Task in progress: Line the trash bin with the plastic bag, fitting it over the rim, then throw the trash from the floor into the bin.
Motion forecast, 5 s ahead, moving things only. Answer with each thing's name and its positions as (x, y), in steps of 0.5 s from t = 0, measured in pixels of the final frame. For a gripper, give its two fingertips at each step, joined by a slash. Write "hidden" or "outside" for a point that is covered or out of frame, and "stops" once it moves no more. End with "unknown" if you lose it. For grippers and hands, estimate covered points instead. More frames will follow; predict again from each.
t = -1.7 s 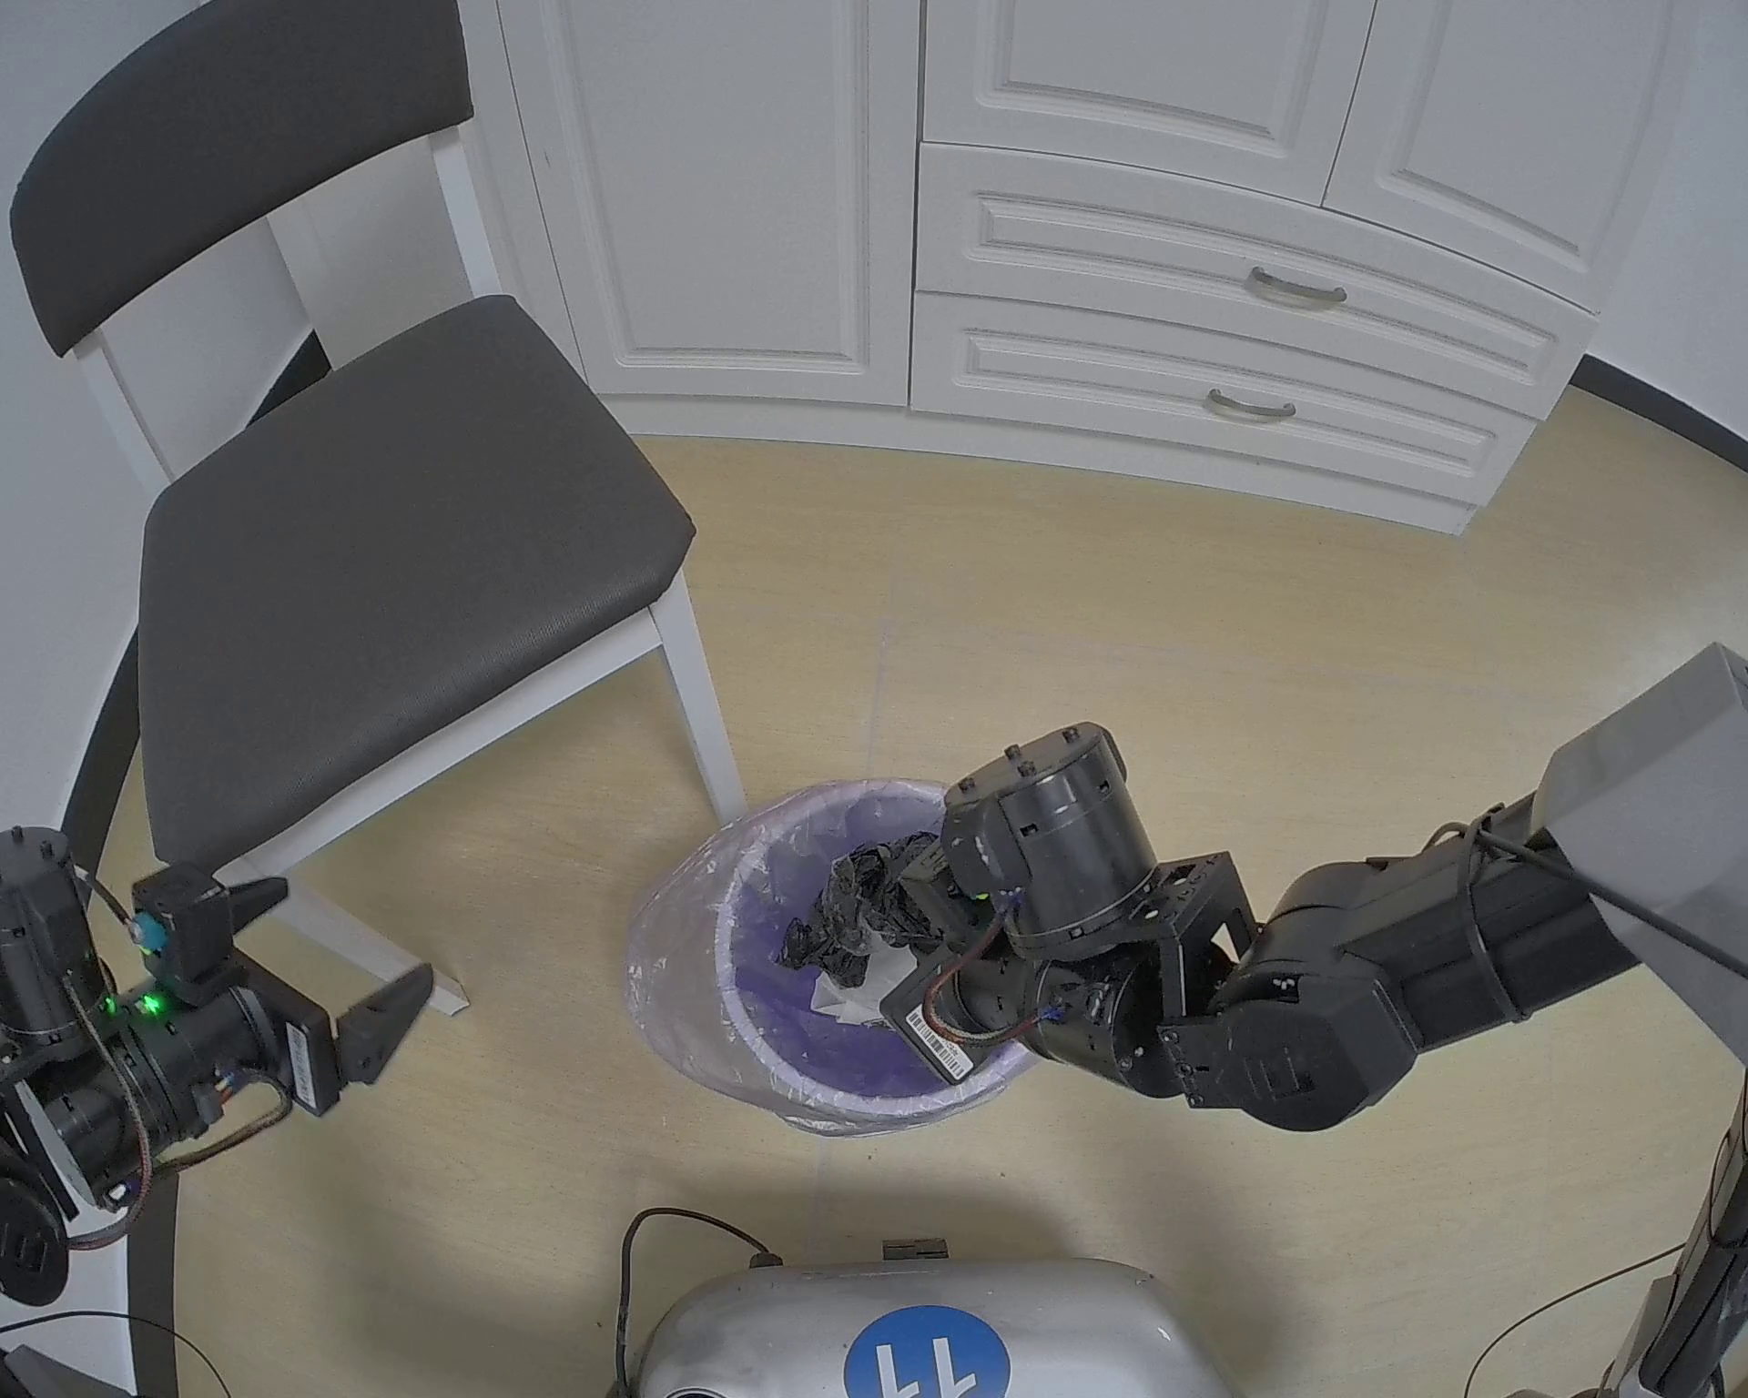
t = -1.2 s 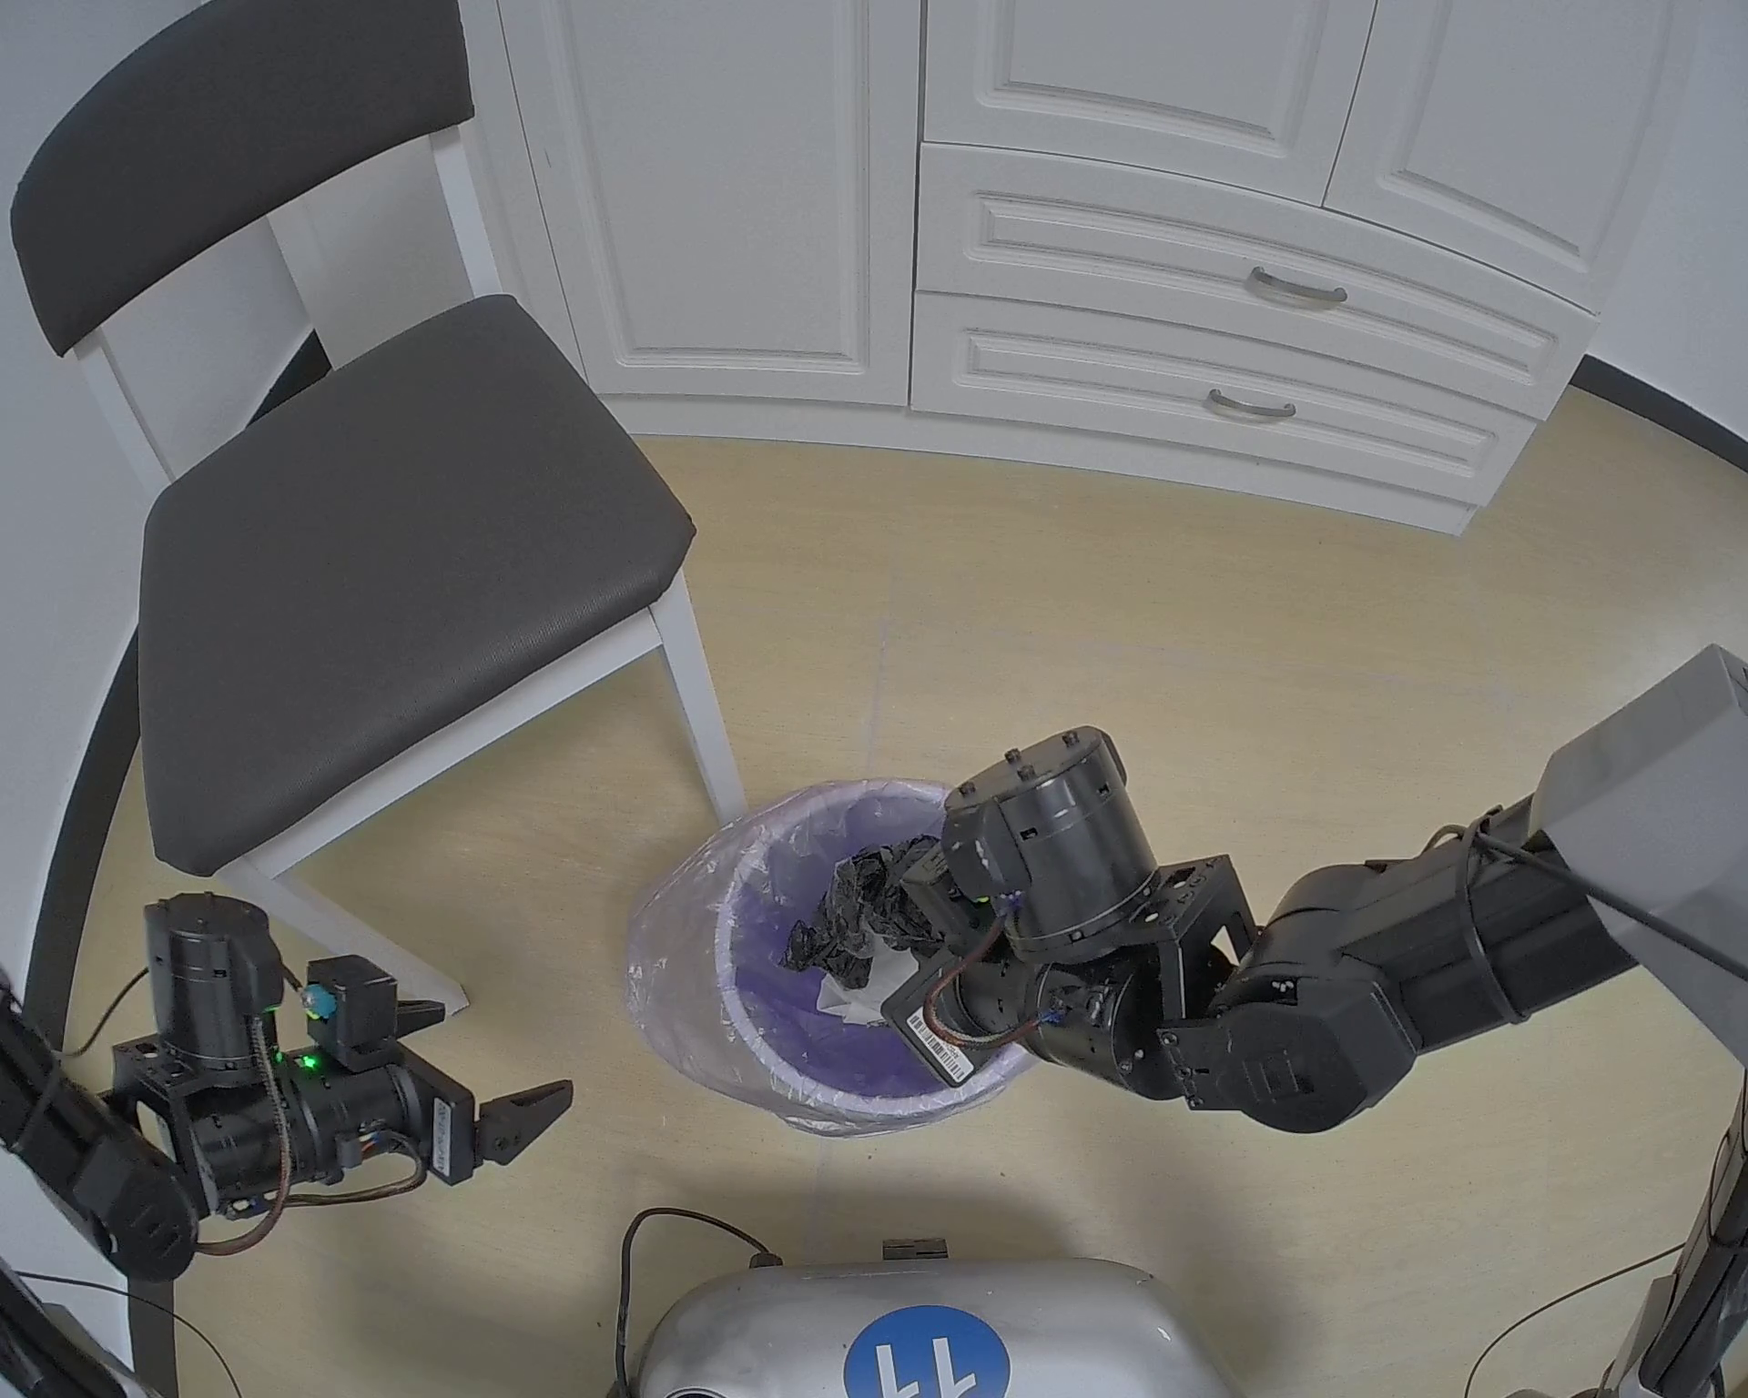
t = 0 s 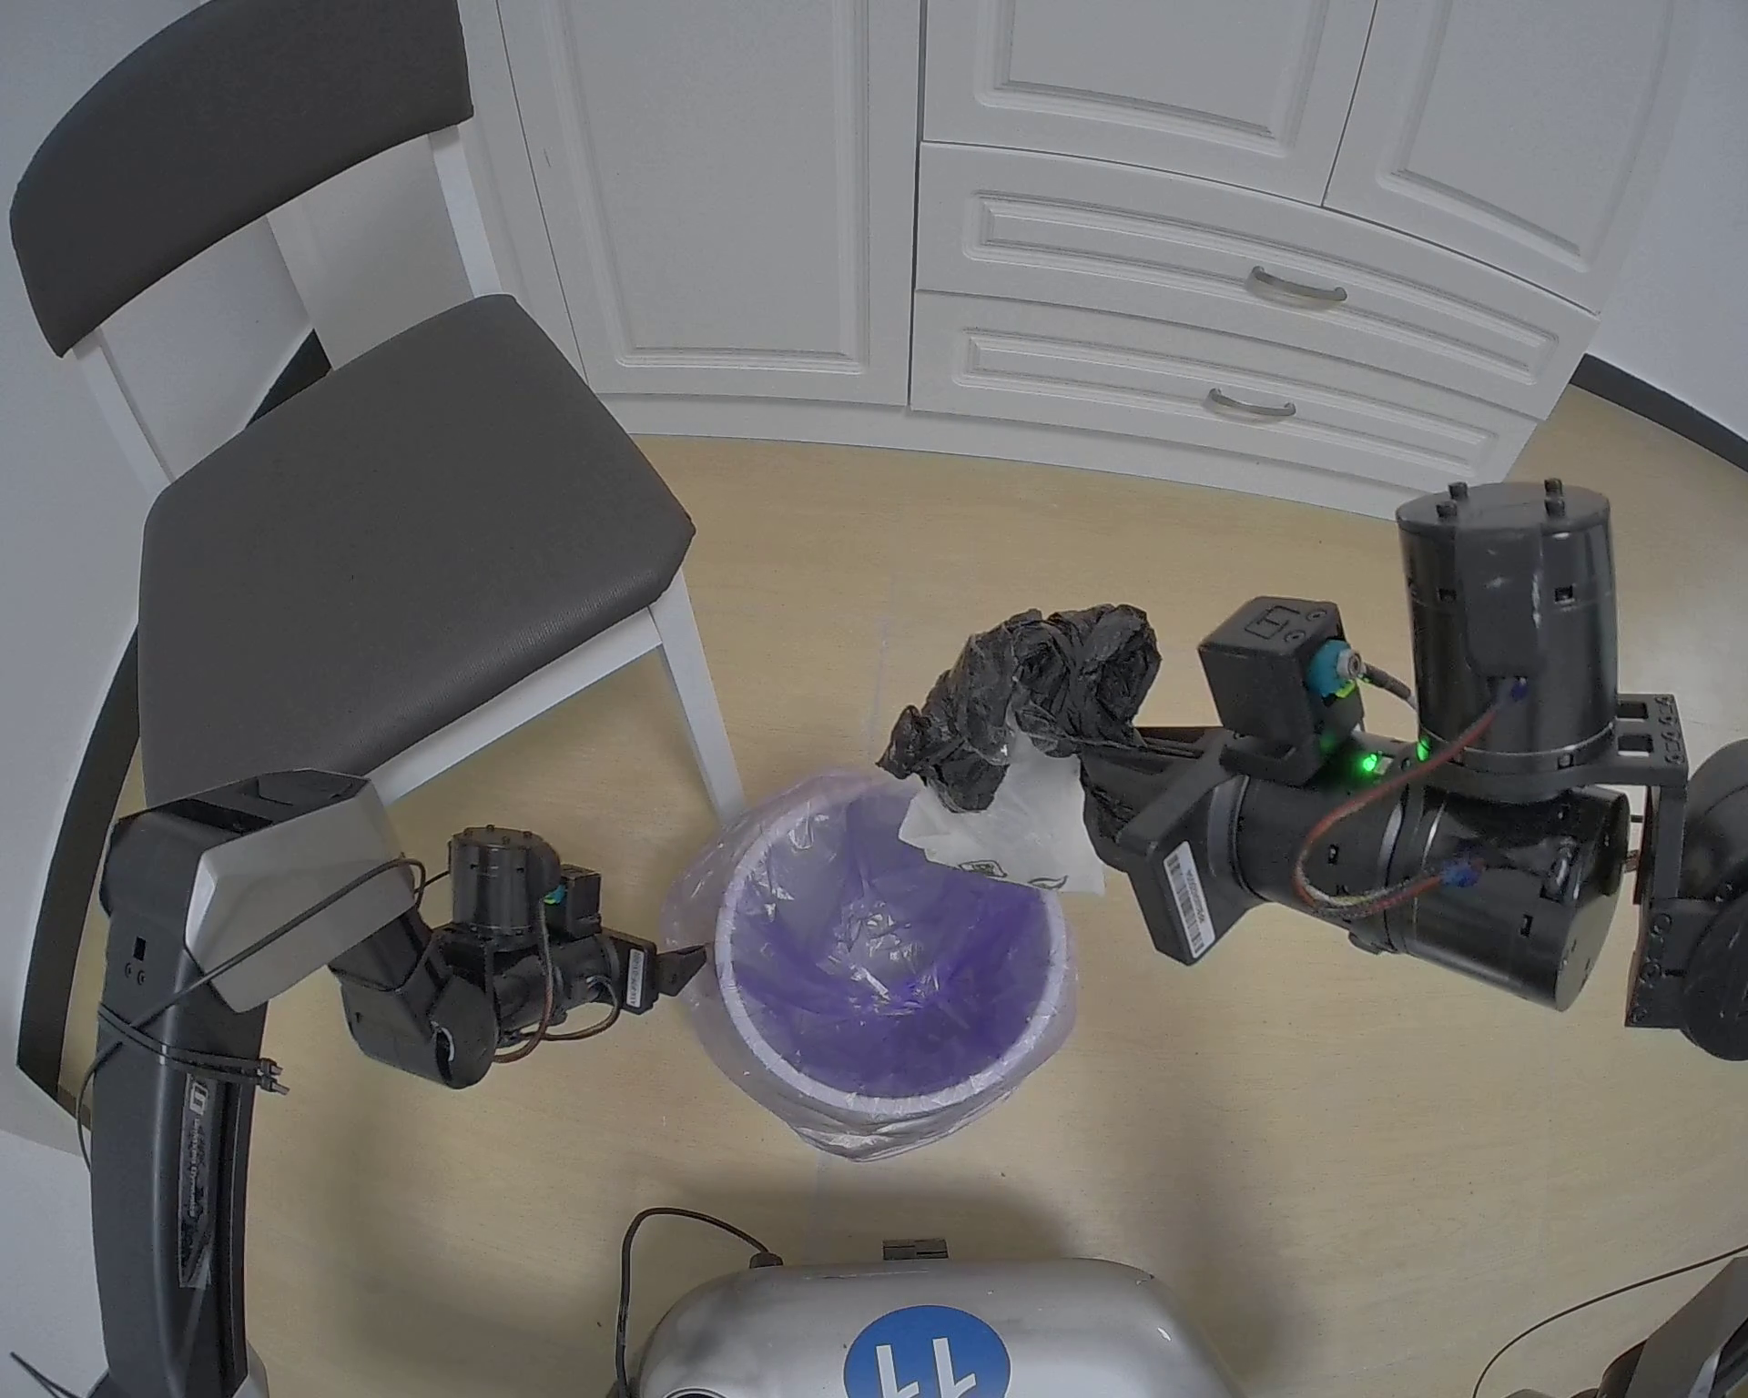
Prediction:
crumpled black wrapper with white label: (1027, 740) (1019, 816) (955, 853) (918, 880) (888, 905) (865, 933) (874, 961) stops
robot's left gripper: (597, 922)/(697, 952) (653, 942)/(752, 972) (560, 976)/(665, 1007) (480, 980)/(589, 1033) (411, 906)/(526, 975) (391, 893)/(506, 962) (381, 883)/(495, 948) (385, 897)/(499, 962) (412, 934)/(526, 1006) (292, 823)/(410, 898) (109, 728)/(214, 797)
robot's right gripper: (1097, 758)/(1107, 750) (1090, 841)/(1100, 831) (1034, 880)/(1043, 871) (878, 911)/(886, 904) (857, 927)/(866, 923) (913, 955)/(920, 950) (866, 1015)/(983, 943) (875, 983)/(1003, 899) (1125, 891)/(1269, 811) (1513, 772)/(1637, 739) outside

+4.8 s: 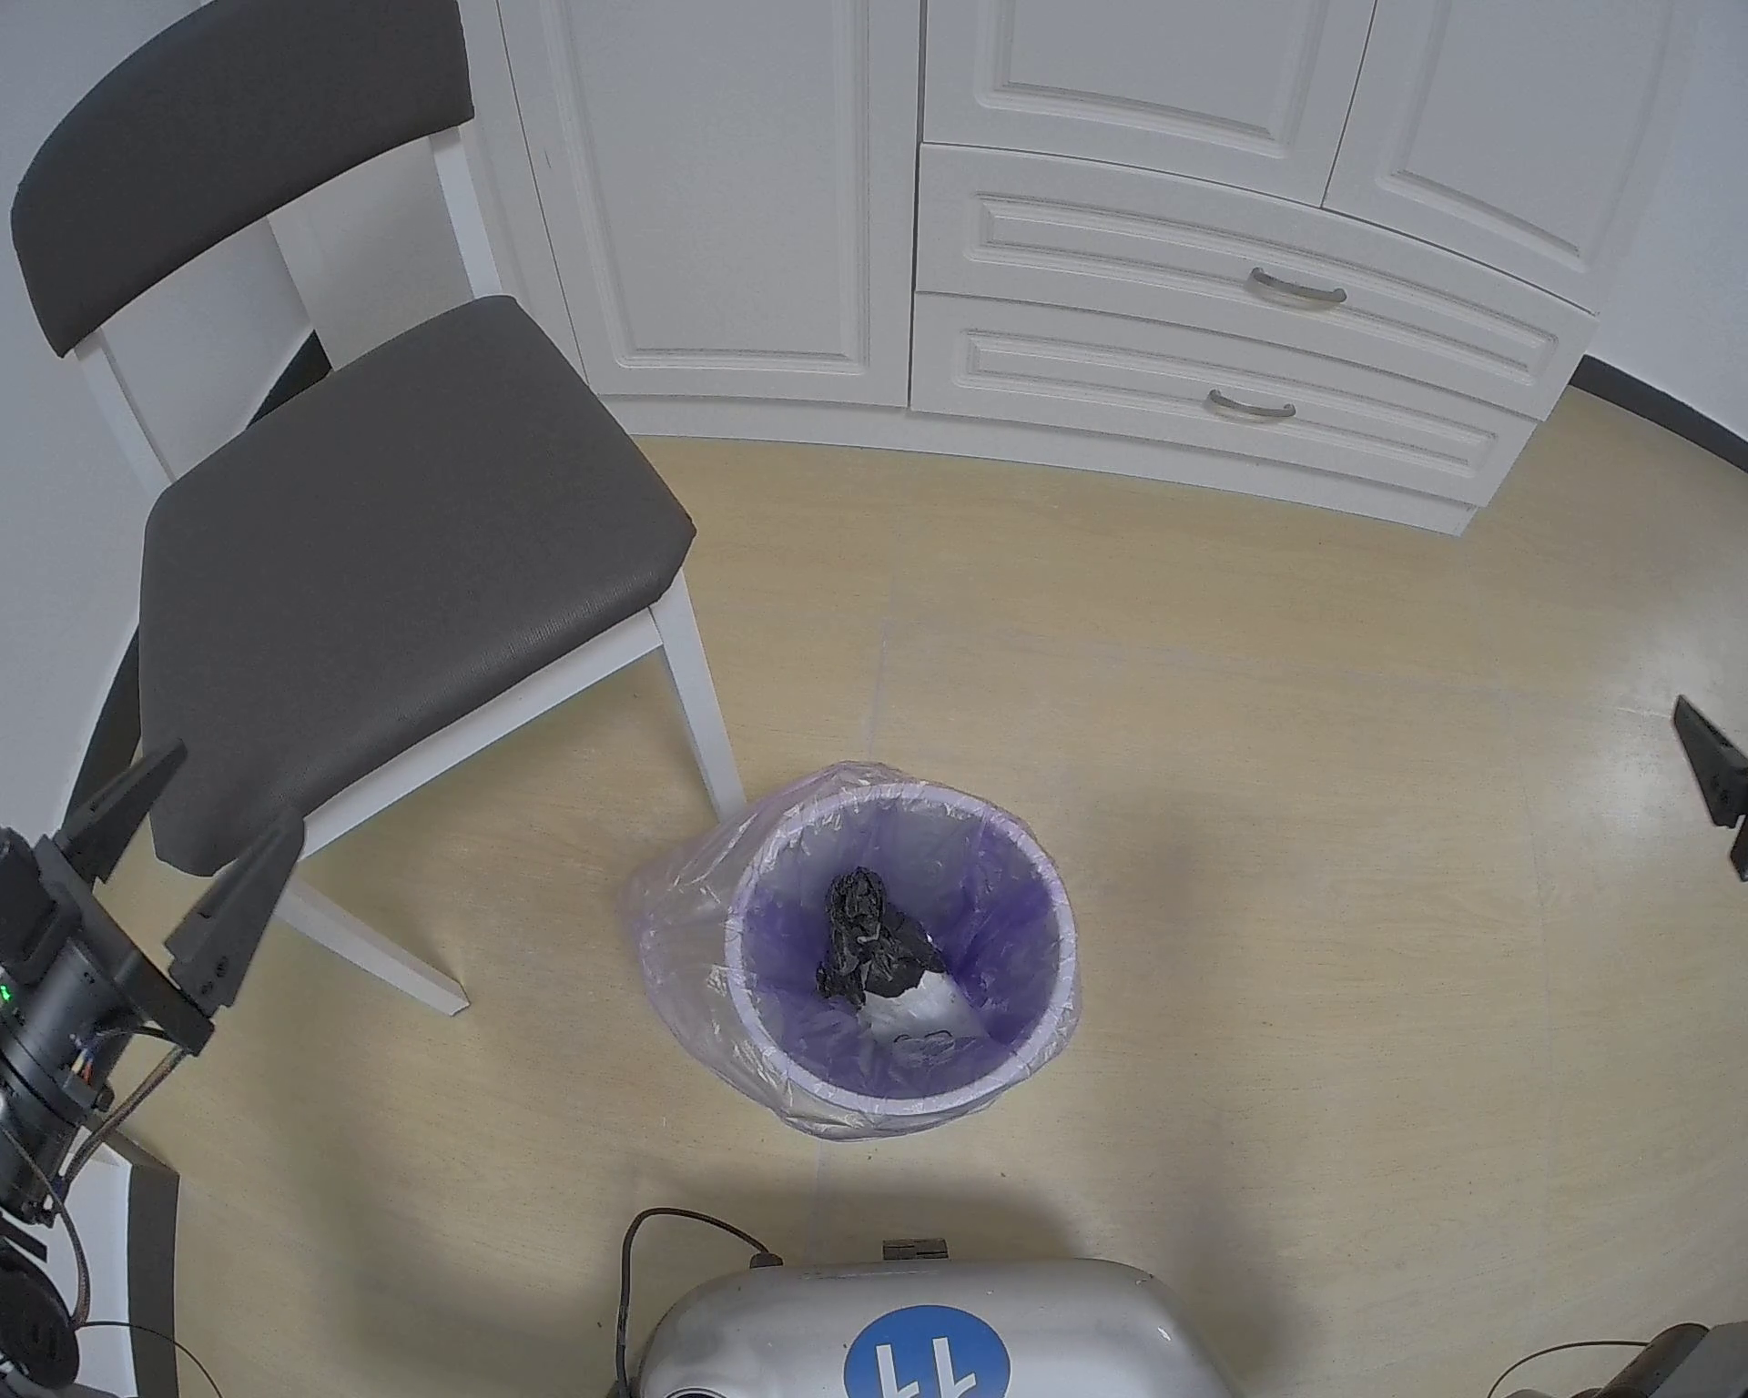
robot's left gripper: (171, 750)/(283, 817) (85, 798)/(184, 877) (17, 946)/(106, 1072) outside/(84, 1154) (54, 1118)/(165, 1193) (101, 1166)/(219, 1232) (110, 1170)/(227, 1247) (79, 1163)/(188, 1222) (79, 1176)/(190, 1225) (83, 1180)/(202, 1239) (88, 1177)/(215, 1246)
robot's right gripper: (1690, 703)/outside outside outside outside (1648, 1168)/(1742, 1105) (1629, 1189)/(1721, 1127) stops

